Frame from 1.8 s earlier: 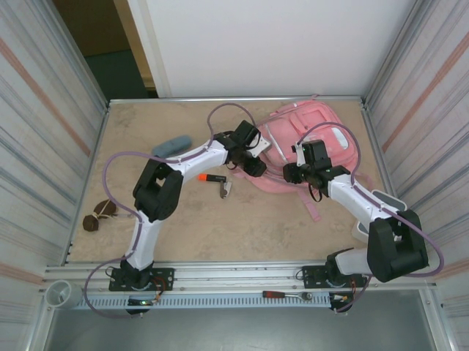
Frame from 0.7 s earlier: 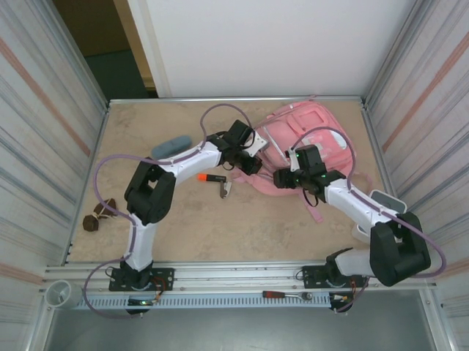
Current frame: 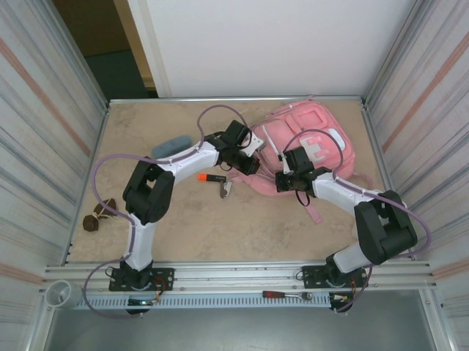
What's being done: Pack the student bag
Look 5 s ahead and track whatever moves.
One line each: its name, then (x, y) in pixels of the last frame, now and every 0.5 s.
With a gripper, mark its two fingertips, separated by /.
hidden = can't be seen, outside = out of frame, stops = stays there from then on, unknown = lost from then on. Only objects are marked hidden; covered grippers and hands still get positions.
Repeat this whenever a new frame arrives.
robot's left gripper: (257, 169)/(257, 169) (260, 171)/(261, 171) (270, 179)/(271, 179) (270, 178)/(271, 178) (264, 174)/(264, 174) (263, 173)/(264, 174) (274, 180)/(274, 181) (269, 180)/(270, 181) (256, 176)/(256, 176) (258, 173)/(259, 174) (257, 169)/(257, 169)
robot's right gripper: (280, 180)/(281, 180) (300, 181)/(306, 182) (291, 176)/(303, 185) (293, 179)/(298, 184) (308, 177)/(308, 177) (315, 169)/(318, 172) (301, 185)/(318, 198) (314, 188)/(317, 190) (320, 177)/(329, 182) (269, 180)/(281, 173) (276, 171)/(277, 171)

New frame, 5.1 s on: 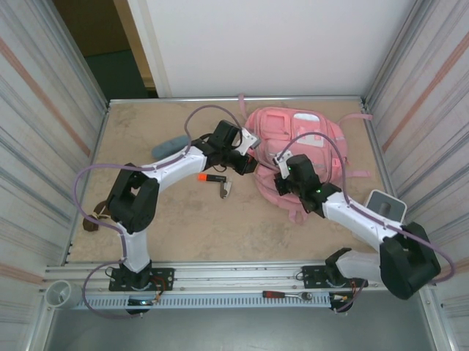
blue-grey glasses case: (171, 147) (171, 147) (171, 147) hidden hidden (170, 148) (167, 143) (161, 135) (196, 134) (257, 137) (272, 138)
robot's left gripper: (256, 166)/(256, 166) (258, 160)/(259, 161) (251, 148)/(256, 150) (196, 144)/(213, 147) (176, 150)/(194, 155) (168, 141)/(186, 149) (157, 143)/(176, 148) (154, 145)/(166, 146) (214, 140)/(225, 139) (266, 148)/(275, 143) (269, 138)/(282, 129)
robot's right gripper: (280, 173)/(281, 172) (289, 179)/(290, 179) (288, 178)/(289, 178) (277, 156)/(277, 156) (264, 153)/(264, 153) (264, 153)/(264, 153) (262, 156)/(263, 155) (264, 151)/(265, 151) (276, 129)/(276, 129) (276, 118)/(277, 119) (276, 112)/(276, 113)

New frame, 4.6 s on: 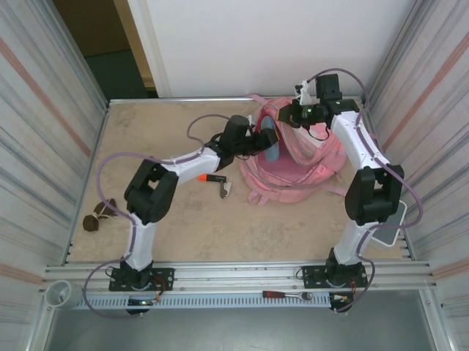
small clear rectangular case: (184, 157) (184, 157) (184, 157) (184, 157) (176, 154) (166, 150) (181, 147) (231, 147) (281, 146) (274, 165) (277, 166)
robot's left gripper: (268, 144)/(277, 139) (267, 138)/(281, 130) (218, 137)/(234, 136) (174, 152)/(194, 160) (169, 151)/(189, 159) (164, 152)/(177, 153) (156, 144)/(165, 142) (246, 143)/(252, 140) (272, 144)/(283, 139) (238, 143)/(255, 141) (240, 168)/(252, 166)

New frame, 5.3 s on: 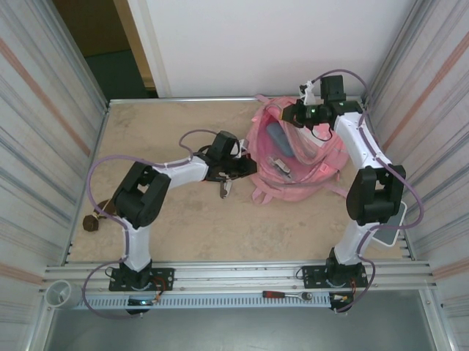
pink backpack: (297, 150) (303, 143) (286, 155) (271, 153) (281, 146) (290, 139) (291, 136) (282, 133) (273, 137) (269, 135) (270, 134)
blue-grey glasses case: (281, 140) (289, 133) (272, 145) (265, 146) hidden hidden hidden hidden hidden hidden hidden
small clear rectangular case: (281, 167) (296, 154) (288, 165) (289, 158) hidden hidden hidden hidden hidden hidden hidden
robot's left gripper: (258, 171)/(259, 171) (275, 145)/(276, 145) (258, 178)/(259, 178) (285, 186)/(289, 188) (285, 192)/(292, 205) (242, 133)/(256, 136) (259, 141)/(270, 143) (283, 173)/(292, 180) (250, 136)/(263, 146) (228, 134)/(233, 150) (236, 137)/(236, 152)
robot's right gripper: (280, 117)/(280, 117) (291, 109)/(291, 109) (250, 114)/(251, 114) (263, 124)/(265, 125) (293, 145)/(306, 150) (316, 149)/(331, 161) (318, 147)/(328, 158) (314, 134)/(324, 141) (307, 133)/(322, 139) (301, 158)/(315, 165) (305, 152)/(318, 159)

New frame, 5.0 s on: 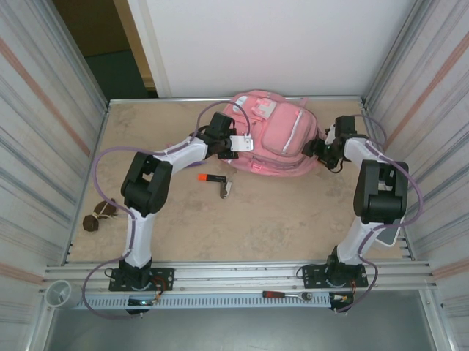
robot's left gripper: (235, 137)/(236, 152) (237, 141)/(237, 150) (238, 145)/(239, 149) (243, 147)/(244, 149) stops
robot's right gripper: (305, 153)/(318, 161) (309, 136)/(321, 143) (308, 136)/(323, 141) (277, 157)/(292, 156) (261, 161)/(275, 157) (260, 155)/(275, 152) (266, 152)/(276, 151) (270, 151)/(273, 150) (273, 153)/(273, 153) (279, 153)/(283, 153) (261, 155)/(268, 155)

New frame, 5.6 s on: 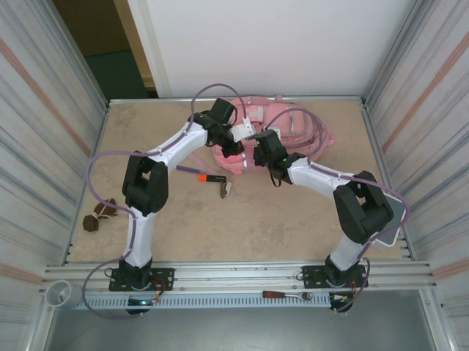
pink backpack: (270, 134) (270, 134) (271, 134) (271, 135) (271, 135) (271, 134) (269, 134) (266, 134) (263, 134) stops
robot's left gripper: (242, 149)/(243, 150) (243, 149)/(243, 150) (244, 151)/(245, 152) (244, 151)/(245, 153) (244, 152)/(244, 153) (244, 152)/(244, 153) (241, 149)/(241, 150) (245, 142)/(247, 158) (261, 147)/(261, 156) (260, 149)/(260, 150) (258, 148)/(258, 150)
robot's right gripper: (261, 151)/(265, 151) (265, 151)/(267, 151) (286, 153)/(287, 154) (295, 155)/(296, 156) (291, 156)/(297, 158) (297, 158)/(298, 158) (303, 159)/(303, 159) (295, 161)/(295, 161) (282, 161)/(282, 161) (289, 162)/(289, 162) (293, 160)/(293, 160)

